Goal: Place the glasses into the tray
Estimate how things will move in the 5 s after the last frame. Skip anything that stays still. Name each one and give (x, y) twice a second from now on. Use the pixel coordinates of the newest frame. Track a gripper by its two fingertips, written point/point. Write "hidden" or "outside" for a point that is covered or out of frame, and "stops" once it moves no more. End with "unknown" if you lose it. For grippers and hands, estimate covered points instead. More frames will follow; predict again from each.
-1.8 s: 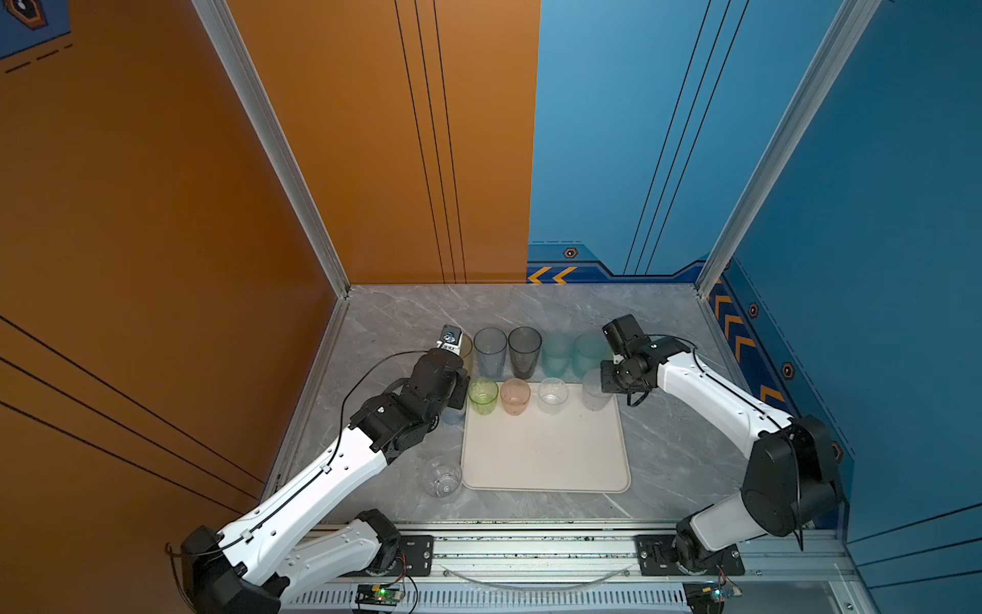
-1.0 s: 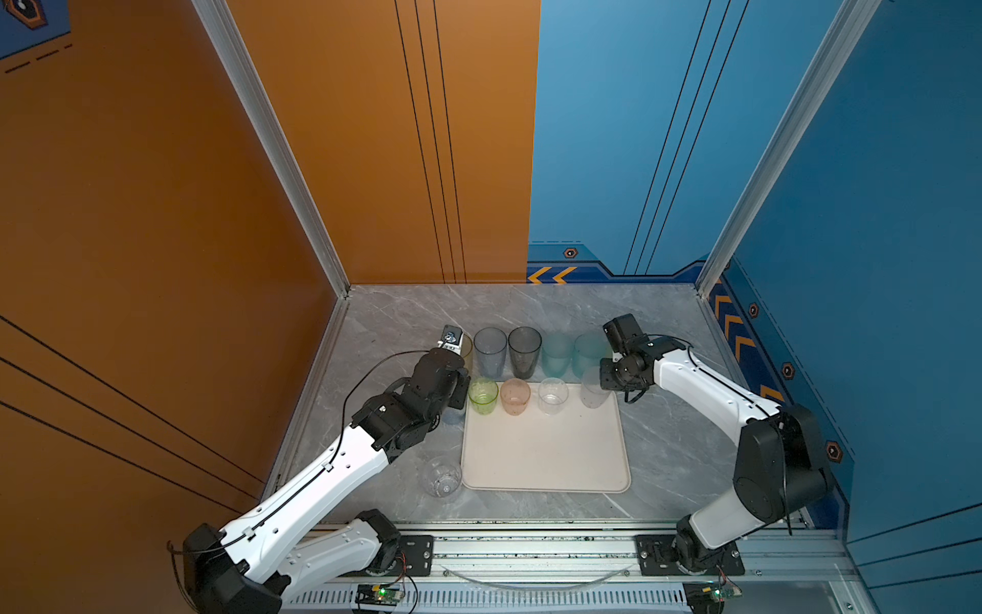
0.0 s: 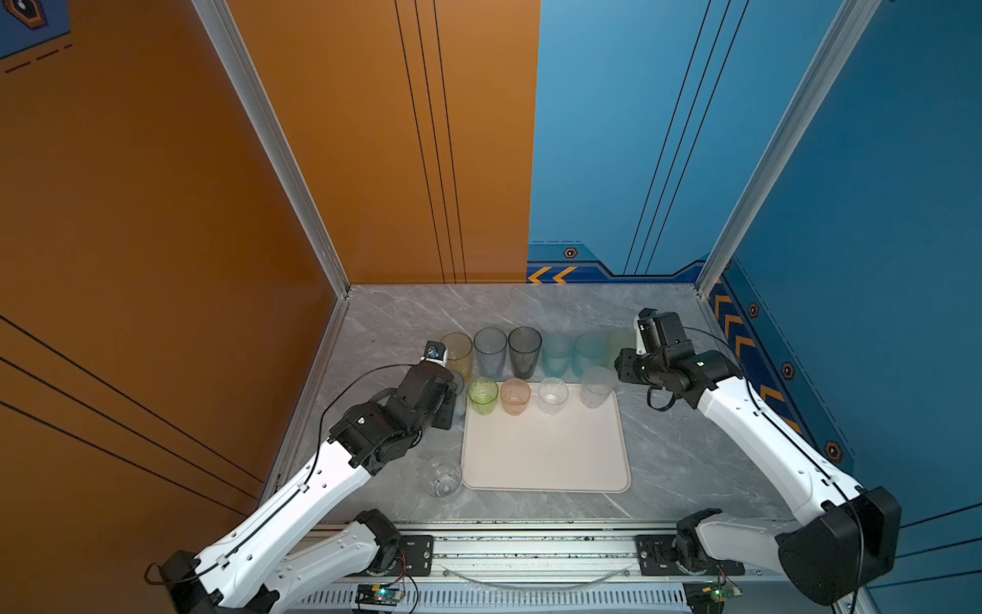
clear textured glass: (443, 480) (443, 480) (443, 480) (443, 480) (443, 480) (445, 480) (447, 480) (448, 479) (454, 470) (471, 455) (511, 443)
robot's left gripper: (436, 391)/(445, 392) (437, 430)/(444, 431) (426, 451)/(433, 451) (419, 462)/(426, 462) (418, 465)/(426, 465) (422, 474)/(429, 474) (422, 478)/(426, 478) (425, 476)/(427, 476) (432, 462)/(433, 462) (446, 447)/(448, 448) (482, 436)/(483, 437)
robot's right gripper: (617, 364)/(634, 366) (603, 375)/(619, 375) (597, 378)/(613, 377) (594, 380)/(610, 380) (591, 381)/(607, 380) (587, 383)/(603, 383) (587, 385)/(603, 384) (586, 387)/(602, 385) (589, 385)/(605, 385) (600, 385)/(616, 386) (611, 381)/(627, 383)

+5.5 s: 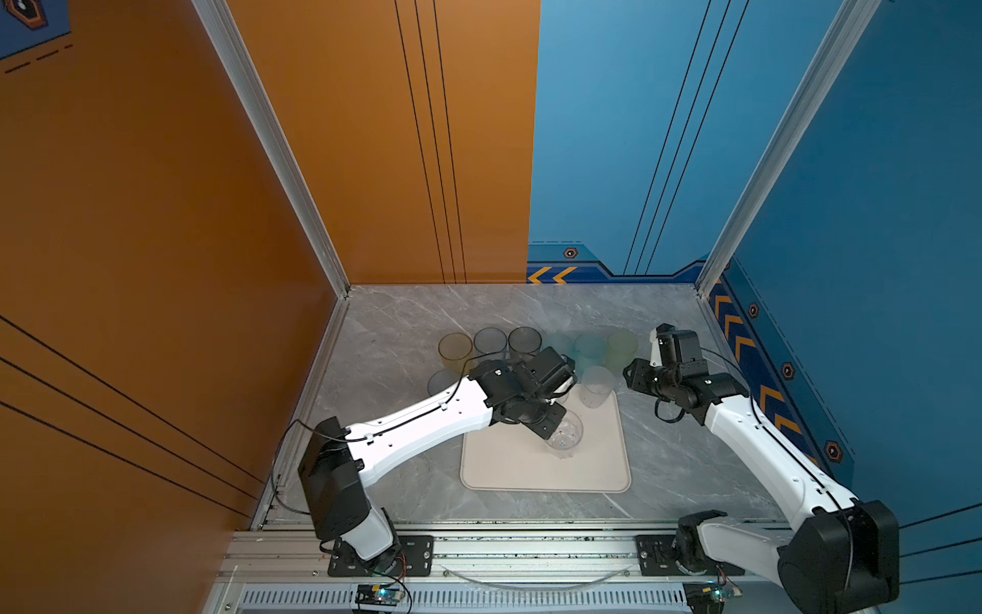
clear textured glass: (563, 433) (603, 436) (608, 434) (605, 430) stops
robot's left gripper: (549, 418)/(550, 419) (595, 416)/(596, 417) (600, 414)/(600, 415) (595, 410)/(596, 411) (595, 406)/(596, 406) (594, 403)/(599, 408) (594, 403)/(600, 409) (596, 399)/(602, 406) (587, 386)/(593, 392) (501, 349)/(510, 353) (500, 351)/(509, 355)
robot's right gripper: (626, 372)/(642, 377) (633, 369)/(649, 374) (634, 369)/(649, 374) (632, 371)/(647, 376) (630, 369)/(645, 375) (630, 369)/(645, 374) (630, 369)/(645, 374) (629, 369)/(645, 374) (632, 364)/(647, 370) (642, 348)/(654, 352) (639, 341)/(650, 345)

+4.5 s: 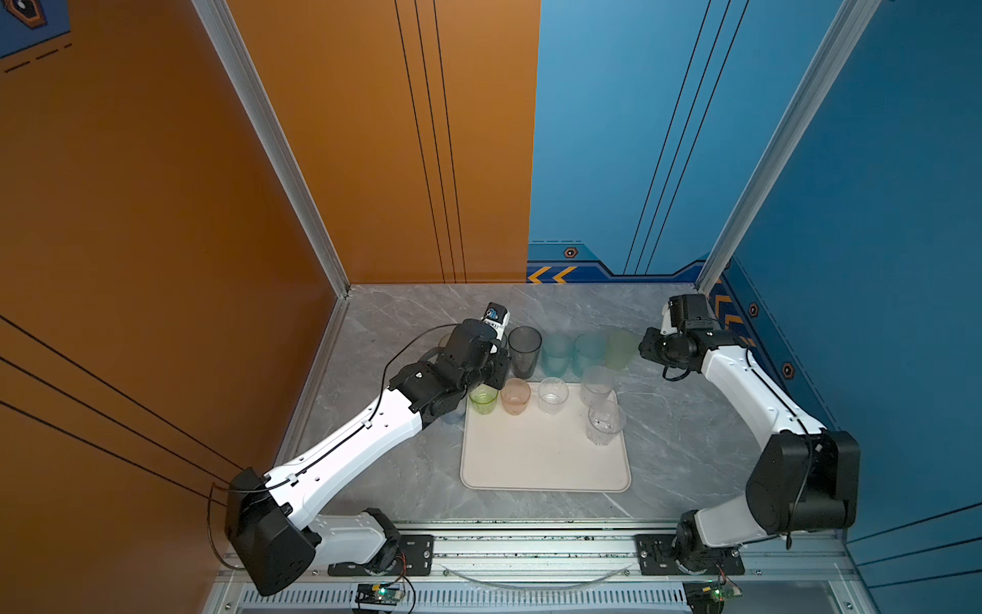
pale green glass: (618, 348) (618, 348) (618, 348) (618, 348) (617, 348) (623, 346) (625, 355) (587, 385) (573, 423) stops
robot's right gripper: (642, 348)/(654, 352) (639, 341)/(650, 345) (636, 342)/(644, 345) (634, 344)/(640, 346) (633, 347)/(636, 348) (640, 350)/(640, 350) (673, 329)/(673, 330) (604, 377)/(605, 377) (585, 415)/(586, 415) stops

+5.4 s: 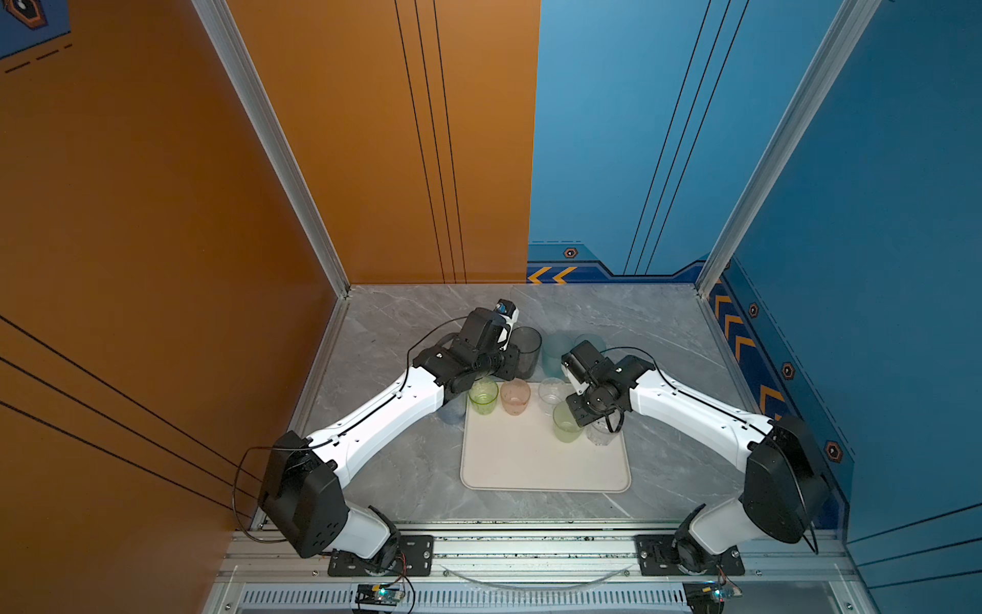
robot's left gripper: (509, 350)/(518, 353) (509, 352)/(518, 355) (510, 355)/(518, 358) (510, 355)/(519, 358) (510, 356)/(518, 359) (509, 358)/(516, 361) (509, 358)/(516, 361) (527, 358)/(534, 362) (530, 361)/(536, 364) (519, 363)/(525, 367) (510, 363)/(517, 366)
robot's right gripper: (582, 411)/(583, 410) (581, 405)/(582, 405) (581, 404)/(582, 404) (579, 406)/(585, 403) (577, 407)/(586, 403) (577, 404)/(587, 400) (596, 378)/(609, 375) (624, 352)/(636, 353) (608, 343)/(618, 344) (601, 342)/(611, 343) (599, 345)/(606, 346)

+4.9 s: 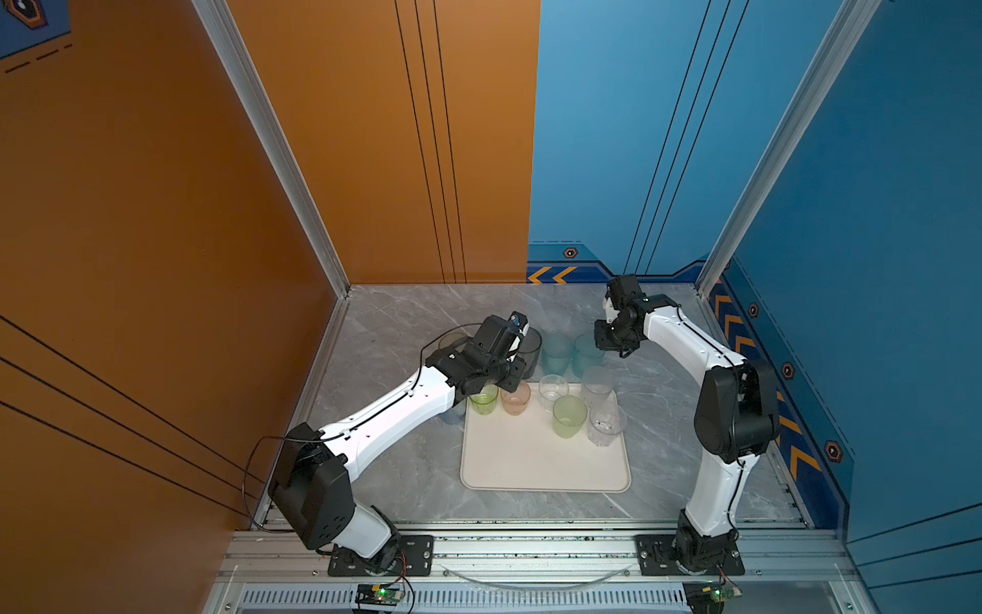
teal glass: (589, 355) (588, 355) (595, 349) (611, 335) (587, 362) (544, 409) (531, 422) stops
robot's left gripper: (511, 363)/(517, 366) (509, 364)/(515, 367) (507, 364)/(513, 367) (502, 366)/(508, 369) (485, 359)/(493, 361) stops
robot's right gripper: (599, 344)/(607, 345) (600, 346)/(604, 346) (605, 346)/(606, 346) (632, 330)/(633, 330) (608, 343)/(609, 343) (547, 403)/(548, 403) (542, 412)/(542, 411) (542, 403)/(543, 402) stops

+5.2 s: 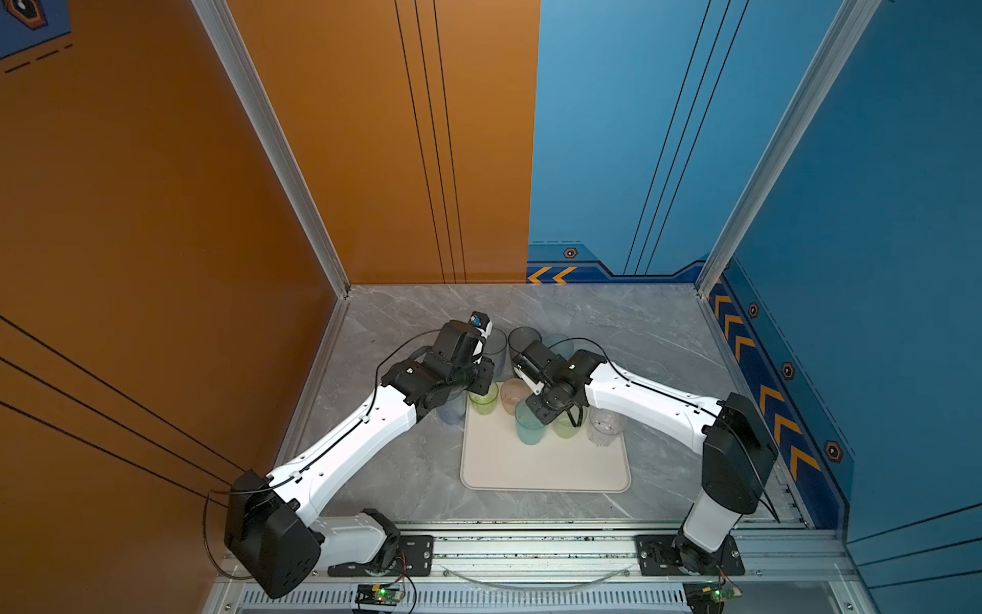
robot's left gripper: (481, 364)/(489, 366) (481, 364)/(488, 366) (482, 365)/(489, 367) (479, 371)/(486, 374) (474, 372)/(481, 375) (476, 373)/(483, 375) (475, 370)/(482, 372) (469, 369)/(476, 371) (466, 370)/(473, 372) stops
robot's right gripper: (543, 407)/(547, 403) (541, 407)/(549, 401) (548, 392)/(558, 386) (581, 360)/(594, 357) (594, 348)/(608, 347) (586, 341)/(597, 341) (572, 335)/(582, 335) (571, 340)/(580, 339) (570, 341)/(577, 340) stops

